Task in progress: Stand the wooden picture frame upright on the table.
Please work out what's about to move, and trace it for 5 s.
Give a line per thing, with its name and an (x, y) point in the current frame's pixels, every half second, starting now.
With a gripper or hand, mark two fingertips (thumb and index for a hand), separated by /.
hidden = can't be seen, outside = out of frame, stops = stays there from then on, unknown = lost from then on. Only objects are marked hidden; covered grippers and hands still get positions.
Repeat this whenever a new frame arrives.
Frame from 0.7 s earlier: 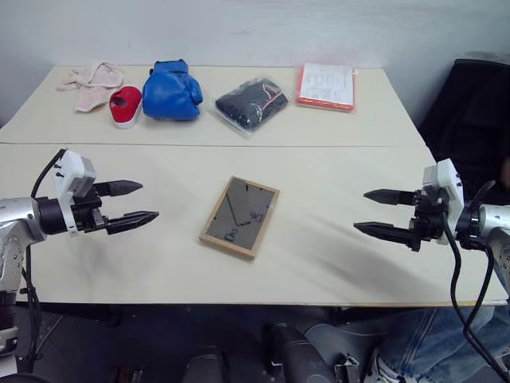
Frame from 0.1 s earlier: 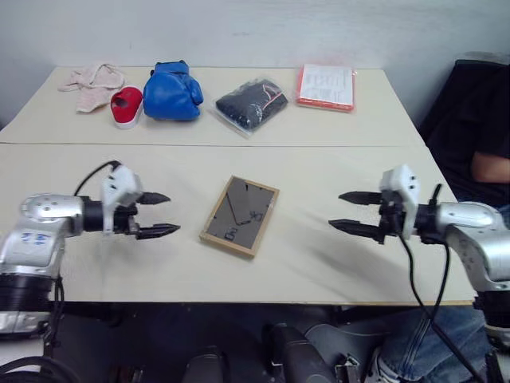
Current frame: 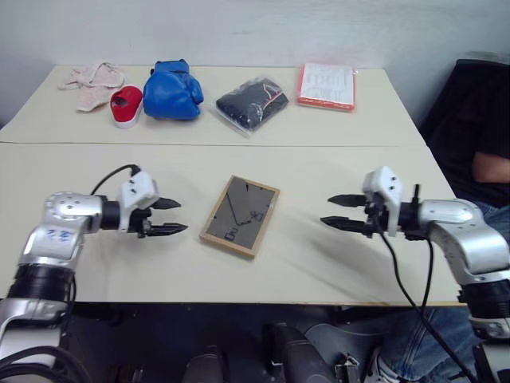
wooden picture frame: (241, 216) (248, 220) (255, 223) (256, 222) (255, 219) (256, 204) (257, 193) (258, 189) (260, 186) (248, 187) (245, 169)
left gripper: (182, 205)/(189, 227) (197, 224)/(202, 234) (213, 239)/(217, 240) (234, 239)/(238, 236) (255, 238)/(261, 235) (252, 227)/(257, 225) (248, 220)/(253, 217) (248, 216)/(252, 213) (249, 213)/(253, 211) (214, 181)/(227, 190) (179, 149)/(207, 175)
right gripper: (327, 199)/(320, 219) (307, 206)/(303, 215) (291, 214)/(289, 216) (286, 228)/(285, 230) (284, 228)/(284, 230) (275, 193)/(270, 211) (271, 174)/(263, 206) (284, 187)/(277, 197) (287, 179)/(284, 164) (267, 170)/(265, 165) (258, 183)/(251, 188)
human hand: outside outside (501, 248)/(500, 264) (504, 252)/(504, 268) outside outside (504, 251)/(504, 267) outside (498, 240)/(498, 255) (491, 237)/(490, 253) (495, 243)/(494, 259)

